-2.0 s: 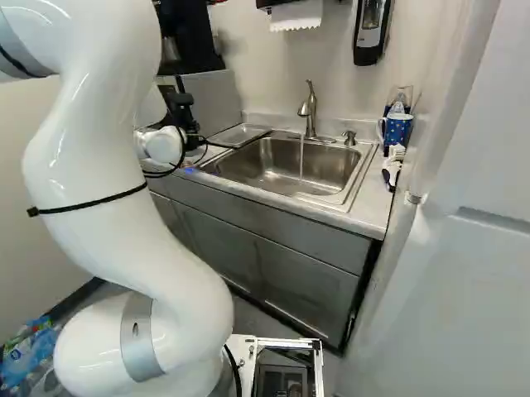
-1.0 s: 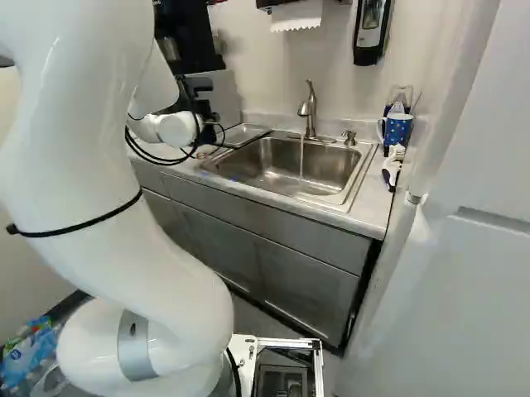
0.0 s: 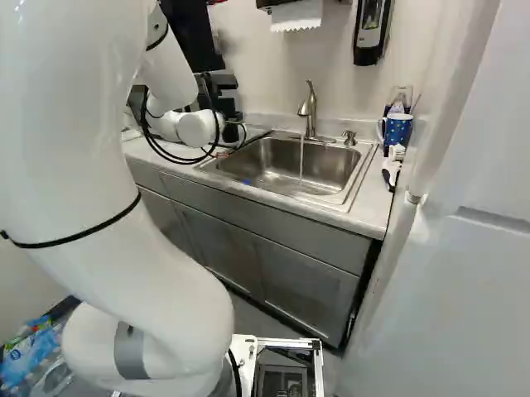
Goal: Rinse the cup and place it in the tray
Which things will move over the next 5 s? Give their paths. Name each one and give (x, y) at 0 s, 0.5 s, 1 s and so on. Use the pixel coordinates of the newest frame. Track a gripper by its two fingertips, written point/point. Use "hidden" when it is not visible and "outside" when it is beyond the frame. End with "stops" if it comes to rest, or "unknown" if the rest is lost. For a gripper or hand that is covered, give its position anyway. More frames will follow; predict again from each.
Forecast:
black cup: (229, 127) (242, 126) (254, 127) (267, 136) (275, 144) (283, 149) (290, 150) (297, 151) stops
black robot gripper: (219, 118)/(239, 118) (232, 118)/(252, 118) (244, 119)/(264, 119) (257, 127)/(277, 128) (265, 136)/(285, 138) (273, 142)/(293, 144) (280, 143)/(300, 145) (287, 144)/(307, 146) stops

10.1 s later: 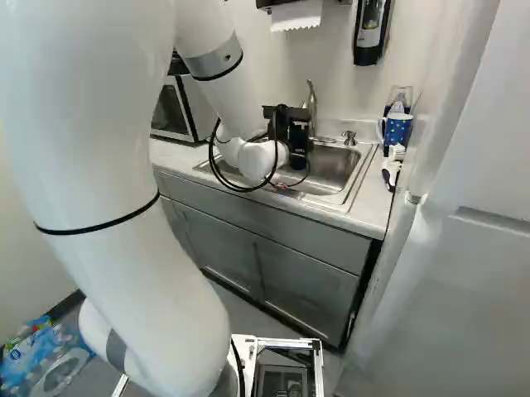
black cup: (298, 151) (296, 151) (285, 151) (275, 146) (268, 138) (262, 132) (255, 126) (252, 121) (251, 119) stops
black robot gripper: (288, 144)/(309, 146) (286, 144)/(307, 147) (275, 143)/(296, 146) (265, 138)/(286, 139) (258, 131)/(279, 131) (252, 124)/(272, 124) (245, 117)/(266, 117) (242, 112)/(262, 112) (242, 110)/(262, 113) (244, 107)/(261, 116) (246, 105)/(259, 119)

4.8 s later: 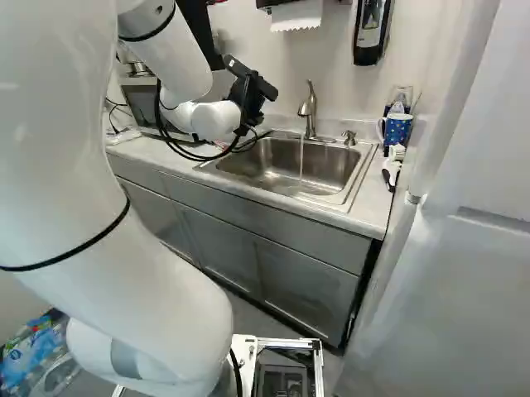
black robot gripper: (245, 106)/(260, 118) (248, 105)/(258, 120) (250, 104)/(257, 122) (252, 103)/(255, 122) (254, 103)/(253, 122) (256, 103)/(251, 122) (258, 103)/(249, 121) (258, 103)/(248, 121) (257, 103)/(250, 121) (256, 103)/(252, 122) (253, 103)/(254, 122)

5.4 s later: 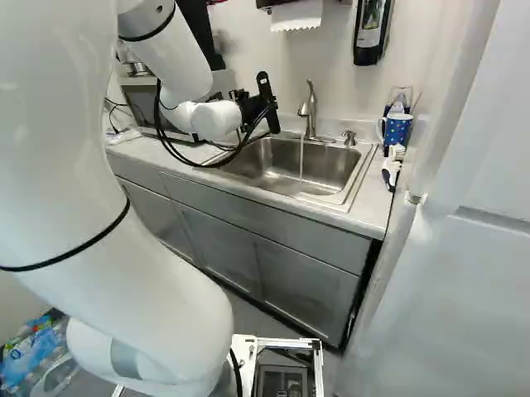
black cup: (251, 113) (251, 114) (251, 116) (251, 118) (251, 119) (251, 119) (251, 120) (248, 114) (242, 111) (237, 110) (239, 115)
black robot gripper: (252, 103)/(256, 122) (249, 104)/(258, 122) (246, 105)/(260, 119) (244, 107)/(261, 116) (242, 109)/(262, 114) (242, 111)/(262, 111) (241, 111)/(262, 109) (238, 106)/(259, 104) (233, 102)/(251, 101) (228, 102)/(246, 100) (230, 108)/(248, 107)

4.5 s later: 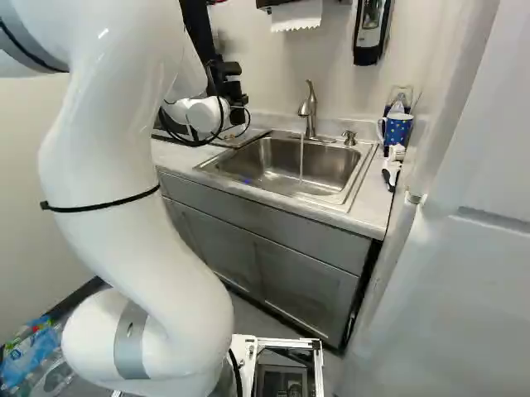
black cup: (237, 110) (239, 115) (239, 122) (239, 127) stops
black robot gripper: (228, 102)/(246, 100) (230, 108)/(248, 107) (231, 115)/(248, 114) (231, 121)/(248, 119) (231, 121)/(248, 119) (231, 121)/(248, 119) (231, 121)/(248, 119) (231, 121)/(248, 119) (227, 121)/(252, 120) (225, 118)/(254, 117) (224, 113)/(253, 111)

